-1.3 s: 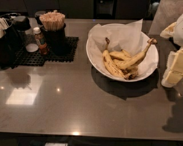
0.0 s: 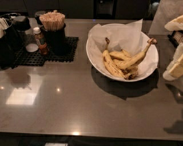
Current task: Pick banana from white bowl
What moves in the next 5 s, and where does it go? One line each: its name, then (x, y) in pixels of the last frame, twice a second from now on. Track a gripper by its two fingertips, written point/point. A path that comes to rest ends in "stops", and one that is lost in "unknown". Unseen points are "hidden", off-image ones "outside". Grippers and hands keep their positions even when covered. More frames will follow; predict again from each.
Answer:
robot gripper: (166, 77)/(166, 27) (165, 76)/(169, 29) (161, 78)/(170, 36) (157, 81)/(170, 42) (156, 81)/(169, 43) (153, 79)/(165, 46) (151, 75)/(162, 47) (143, 71)/(156, 46) (137, 71)/(150, 48) (131, 73)/(146, 50) (125, 74)/(141, 52)

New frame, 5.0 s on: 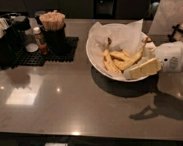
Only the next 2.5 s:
long-stemmed yellow banana: (134, 58) (133, 58) (131, 58) (129, 57) (128, 52) (127, 47)
robot gripper: (125, 74)/(141, 52) (122, 69)/(135, 53) (123, 63)/(128, 55) (124, 61)/(127, 54) (124, 52)/(126, 47) (124, 44)/(126, 39)

